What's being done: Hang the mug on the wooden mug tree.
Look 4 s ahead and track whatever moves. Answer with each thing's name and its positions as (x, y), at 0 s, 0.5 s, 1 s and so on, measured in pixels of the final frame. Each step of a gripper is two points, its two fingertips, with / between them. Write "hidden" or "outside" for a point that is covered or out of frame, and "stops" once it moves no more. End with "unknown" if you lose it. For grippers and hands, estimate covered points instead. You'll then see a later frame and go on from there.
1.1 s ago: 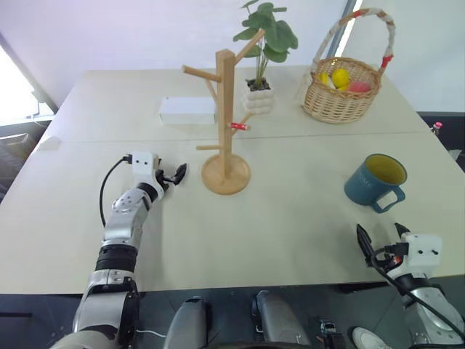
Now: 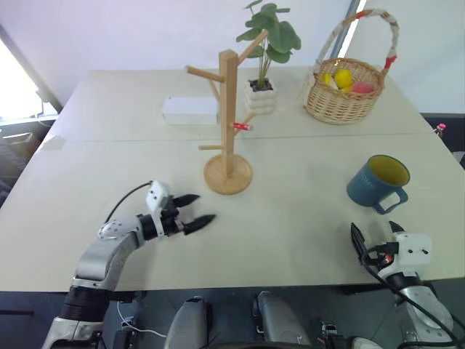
blue mug with yellow interior: (376, 182) (376, 182) (372, 184) (360, 188) (258, 194) (239, 163) (234, 151) (231, 152) (238, 153)
left gripper: (201, 196)/(217, 215) (236, 208)/(248, 239) (250, 211)/(260, 245) (246, 209)/(257, 242) (222, 193)/(236, 222) (203, 182)/(220, 207) (194, 174)/(211, 199) (190, 166)/(210, 190) (184, 167)/(205, 187)
right gripper: (352, 222)/(389, 221) (373, 209)/(405, 216) (385, 198)/(405, 207) (383, 191)/(391, 191) (272, 169)/(275, 163) (252, 136)/(255, 129) (246, 128)/(250, 119) (253, 133)/(262, 117) (291, 140)/(312, 120)

